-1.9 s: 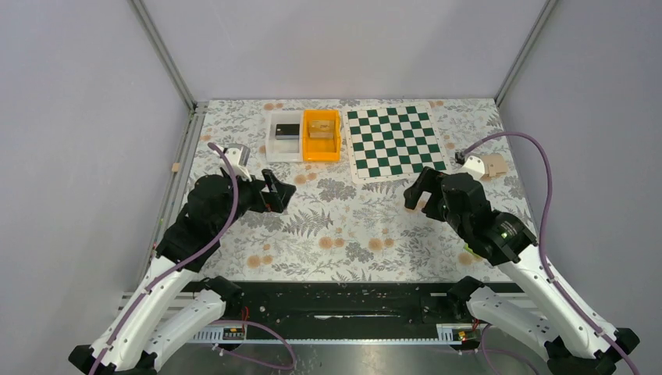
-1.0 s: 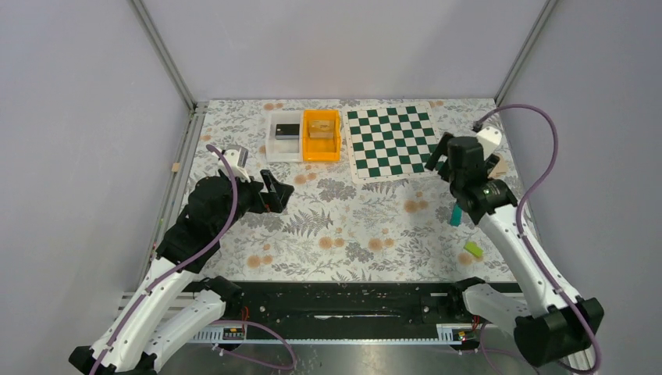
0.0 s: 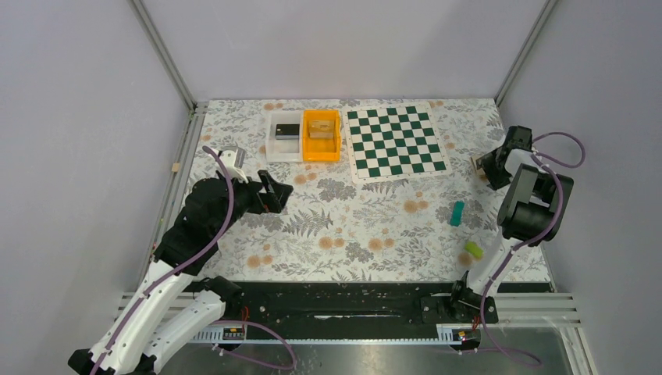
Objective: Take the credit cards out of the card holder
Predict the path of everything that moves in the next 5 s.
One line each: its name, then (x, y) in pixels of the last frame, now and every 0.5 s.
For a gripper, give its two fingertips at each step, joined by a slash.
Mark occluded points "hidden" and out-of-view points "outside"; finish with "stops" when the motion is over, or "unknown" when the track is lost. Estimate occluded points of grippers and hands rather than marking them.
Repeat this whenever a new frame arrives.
robot's right gripper: (479, 168)/(489, 184) (479, 163)/(485, 175) (481, 168)/(481, 168) (476, 173)/(477, 176) (494, 139)/(506, 148) (486, 162)/(497, 167) (489, 168)/(490, 169) (487, 181)/(489, 182) (482, 162)/(499, 170) (479, 167)/(492, 174) (483, 173)/(486, 174)

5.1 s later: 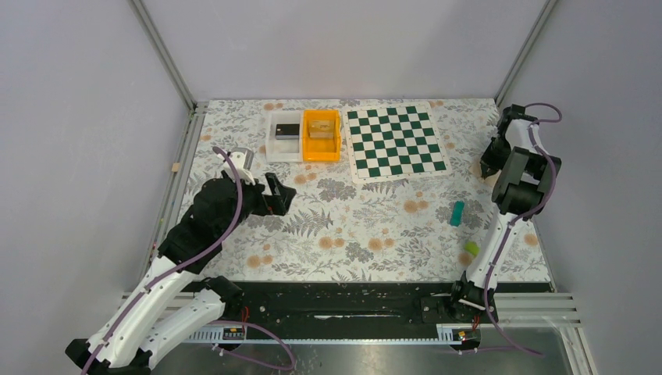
beige card holder: (493, 172) (490, 172) (440, 156) (365, 195) (351, 206) (340, 213) (336, 216) (334, 216) (324, 210) (316, 203) (319, 201)
robot's left gripper: (266, 186)/(295, 189) (265, 185)/(294, 189) (268, 187)/(296, 190) (284, 205)/(310, 204) (305, 207)/(326, 204) (319, 211)/(335, 209) (327, 222)/(330, 221) (328, 221)/(329, 221) (314, 213)/(315, 213) (309, 208)/(310, 208) (314, 207)/(315, 207)
robot's right gripper: (484, 176)/(485, 176) (490, 173)/(490, 173) (443, 162)/(443, 162) (371, 203)/(371, 203) (356, 206)/(356, 206) (345, 223)/(345, 223) (343, 224)/(343, 224) (346, 222)/(346, 222) (337, 208)/(344, 204) (321, 217)/(329, 217) (324, 217)/(329, 218)

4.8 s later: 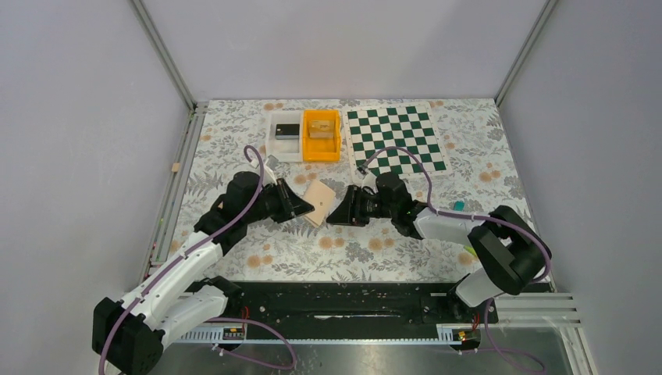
beige card holder: (318, 202) (322, 200) (323, 201) (324, 202) (325, 204) (325, 211) (324, 224) (322, 233) (327, 239) stops
robot's left gripper: (312, 208)/(313, 208) (316, 206)/(317, 205) (317, 205)/(318, 204) (317, 209)/(318, 208) (318, 210)/(319, 209) (310, 212)/(317, 208) (297, 225)/(309, 218) (289, 227)/(300, 220) (304, 233)/(312, 228) (309, 238)/(319, 233) (324, 241)/(333, 239)
robot's right gripper: (326, 220)/(332, 221) (324, 220)/(328, 219) (324, 221)/(327, 219) (330, 225)/(336, 216) (329, 222)/(332, 215) (334, 222)/(334, 222) (342, 239)/(342, 239) (327, 231)/(327, 231) (342, 246)/(343, 246) (360, 242)/(361, 242) (362, 226)/(366, 226)

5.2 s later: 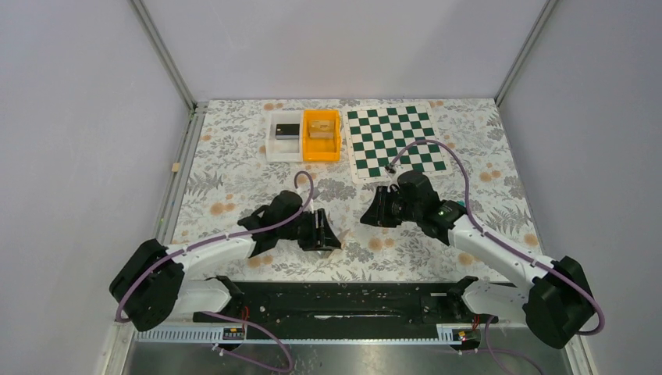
beige card holder: (325, 238) (329, 242) (332, 247) (332, 242) (333, 235) (333, 231) (333, 231) (333, 231) (336, 230) stops
robot's left gripper: (333, 248)/(341, 246) (337, 250)/(345, 249) (308, 230)/(320, 227) (315, 240)/(326, 237) (317, 243)/(327, 239) (294, 230)/(305, 225) (261, 220)/(276, 211) (247, 221)/(263, 211) (247, 222)/(262, 212) (248, 222)/(263, 212) (255, 226)/(270, 216)
robot's right gripper: (360, 220)/(364, 220) (343, 233)/(346, 234) (353, 250)/(356, 251) (348, 246)/(352, 246) (350, 223)/(354, 222) (344, 222)/(359, 221) (314, 215)/(337, 212) (311, 224)/(337, 218) (312, 229)/(336, 224) (315, 229)/(334, 225) (321, 229)/(333, 228)

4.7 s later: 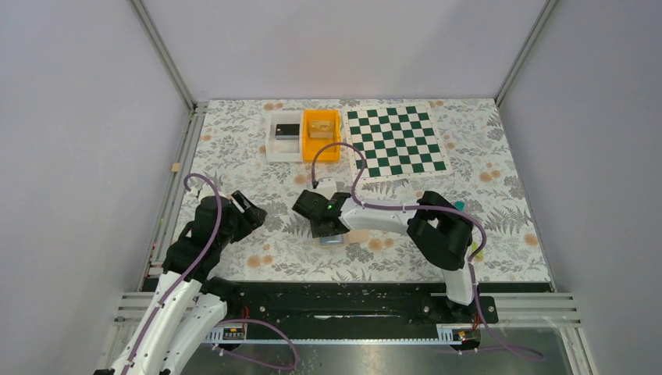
robot's left gripper: (249, 222)/(264, 212) (261, 230)/(275, 220) (264, 230)/(278, 220) stops

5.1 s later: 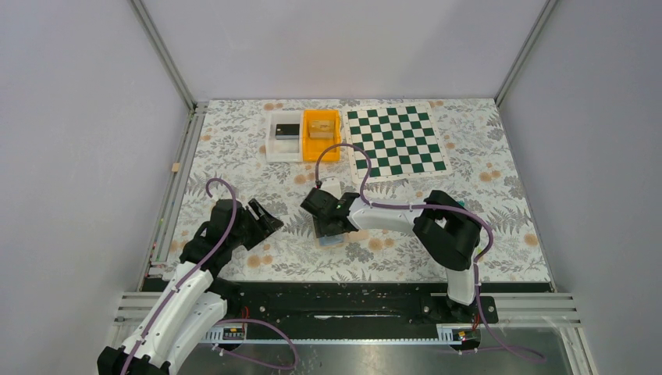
robot's left gripper: (268, 233)/(281, 223) (273, 236)/(286, 226) (285, 238)/(297, 230) (287, 237)/(298, 229) (270, 222)/(280, 213) (258, 224)/(269, 214) (260, 227)/(271, 217) (265, 230)/(276, 221) (277, 233)/(287, 224) (290, 238)/(299, 229) (297, 244)/(306, 236)
robot's right gripper: (322, 230)/(340, 226) (321, 232)/(338, 229) (324, 232)/(333, 232) (337, 226)/(350, 226) (317, 222)/(334, 220) (309, 225)/(331, 220) (314, 231)/(334, 226) (316, 229)/(328, 227) (329, 225)/(330, 225) (323, 227)/(343, 223) (326, 231)/(344, 227)

